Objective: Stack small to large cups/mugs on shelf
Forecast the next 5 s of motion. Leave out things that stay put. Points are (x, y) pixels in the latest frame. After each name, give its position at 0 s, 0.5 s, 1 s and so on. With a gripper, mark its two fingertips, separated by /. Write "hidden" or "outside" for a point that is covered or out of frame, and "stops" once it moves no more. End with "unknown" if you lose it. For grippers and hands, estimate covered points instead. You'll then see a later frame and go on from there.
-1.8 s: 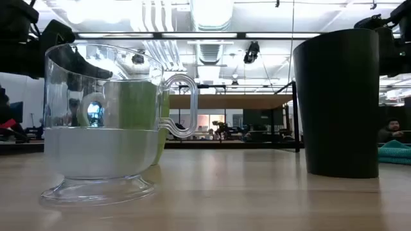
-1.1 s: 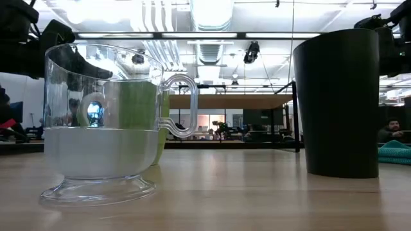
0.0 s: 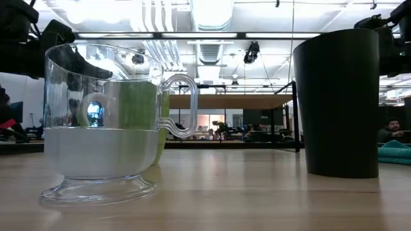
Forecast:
robot's left gripper: (110, 78)/(110, 78) (110, 79)/(110, 79) (110, 78)/(110, 78) (112, 65)/(112, 65) (116, 28)/(116, 28) outside outside outside outside outside outside
robot's right gripper: (313, 70)/(313, 70) (313, 70)/(313, 70) (313, 67)/(313, 67) (313, 52)/(313, 52) (317, 32)/(317, 32) outside outside outside outside outside (341, 31)/(339, 33)

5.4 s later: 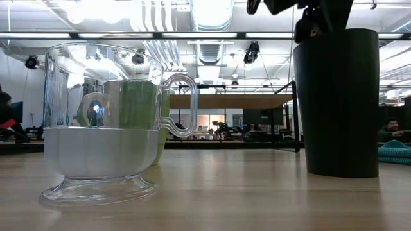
tall black cup: (337, 103) (336, 102) (334, 101) (333, 101) (333, 101) (327, 103) (307, 74) (261, 38) (256, 37) (263, 45) (263, 51)
robot's right gripper: (337, 39)/(332, 49) (323, 37)/(322, 45) (325, 56)/(325, 63) (318, 50)/(318, 57) (313, 65)/(313, 71) (311, 83)/(310, 85) (307, 66)/(307, 66) (263, 28)/(263, 28) (264, 29)/(264, 29) (271, 41)/(271, 41) (269, 45)/(269, 45)

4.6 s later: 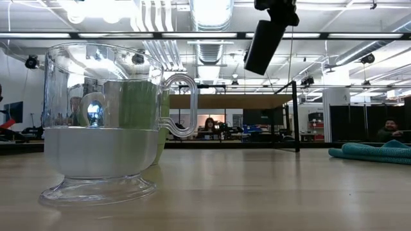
tall black cup: (265, 47) (263, 53) (261, 58) (258, 65) stops
robot's left gripper: outside (181, 3)/(181, 3) (213, 32)/(213, 32) (234, 47)/(234, 47) (237, 70)/(237, 70) (234, 75)/(234, 75) (236, 77)/(236, 77) (238, 81)/(238, 81) (240, 78)/(240, 78) stops
robot's right gripper: (271, 41)/(271, 41) (269, 46)/(269, 46) (267, 51)/(267, 51) (264, 59)/(264, 59) (263, 59)/(263, 59) (263, 59)/(263, 59) (262, 59)/(262, 59) (262, 59)/(262, 59) (261, 58)/(261, 58) (261, 59)/(261, 59) (257, 60)/(258, 60)

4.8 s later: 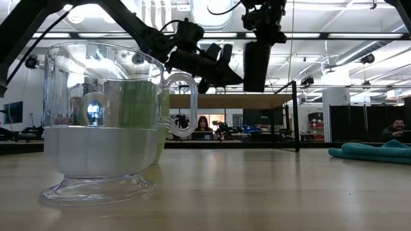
robot's left gripper: (240, 78)/(240, 78) (240, 78)/(240, 78) (240, 79)/(240, 79) (239, 79)/(239, 79) (239, 79)/(239, 79) (235, 68)/(235, 68) (199, 33)/(199, 33) (151, 23)/(151, 23) (143, 43)/(143, 43) (137, 72)/(137, 72) (137, 86)/(137, 86)
robot's right gripper: (258, 59)/(258, 59) (254, 65)/(256, 66) (253, 63)/(254, 63) (254, 64)/(255, 64) (254, 60)/(256, 61) (260, 30)/(261, 32) outside outside (235, 19)/(236, 21) (235, 16)/(236, 19) (237, 15)/(237, 19)

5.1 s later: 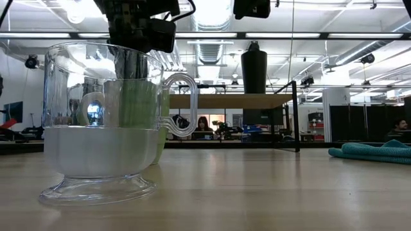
robot's left gripper: (138, 85)/(138, 85) (140, 87)/(140, 87) (140, 92)/(140, 92) (142, 98)/(142, 98) (147, 96)/(147, 96) (147, 106)/(147, 106) (161, 81)/(161, 81) (173, 58)/(171, 50) (162, 78)/(157, 74) (158, 95)/(153, 93) (157, 106)/(152, 104)
robot's right gripper: (237, 15)/(237, 19) (237, 15)/(237, 19) (236, 15)/(237, 18) outside/(229, 4) outside stops

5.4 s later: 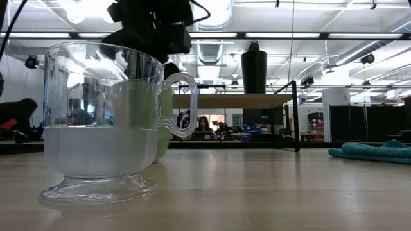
green and white mug: (140, 119) (162, 85) (184, 51) (197, 53) (209, 64) (204, 71) (203, 74) (203, 75) (205, 75) (207, 76) (209, 77)
robot's left gripper: (160, 105)/(159, 105) (181, 67)/(181, 67) (189, 41)/(189, 41) (194, 49)/(194, 49) (204, 57)/(204, 57) (198, 67)/(198, 67) (198, 70)/(198, 70) (199, 70)/(200, 70) (200, 70)/(201, 70) (206, 67)/(206, 67) (203, 52)/(204, 52)

